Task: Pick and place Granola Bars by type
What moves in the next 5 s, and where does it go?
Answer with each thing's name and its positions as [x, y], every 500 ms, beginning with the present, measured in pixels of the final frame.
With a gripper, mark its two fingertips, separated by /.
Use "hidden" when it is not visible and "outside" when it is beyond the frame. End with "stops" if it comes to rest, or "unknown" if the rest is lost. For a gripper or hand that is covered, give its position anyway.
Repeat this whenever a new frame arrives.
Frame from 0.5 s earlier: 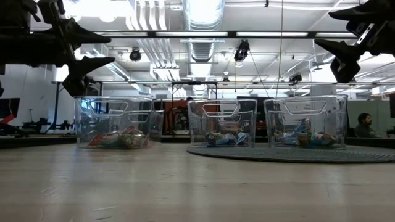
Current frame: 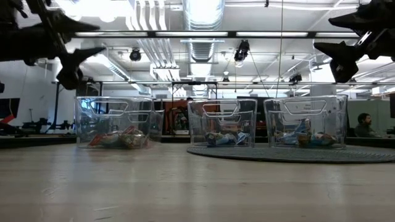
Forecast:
robot's left gripper: [106, 54]/[102, 39] [102, 41]/[97, 26] stops
robot's right gripper: [327, 25]/[315, 45] [328, 27]/[314, 44] [328, 27]/[314, 44] [328, 27]/[314, 44] [328, 27]/[314, 44] [328, 27]/[314, 44] [328, 27]/[314, 44] [328, 27]/[314, 44] [358, 10]/[331, 28] [369, 6]/[338, 24] [369, 6]/[338, 24]

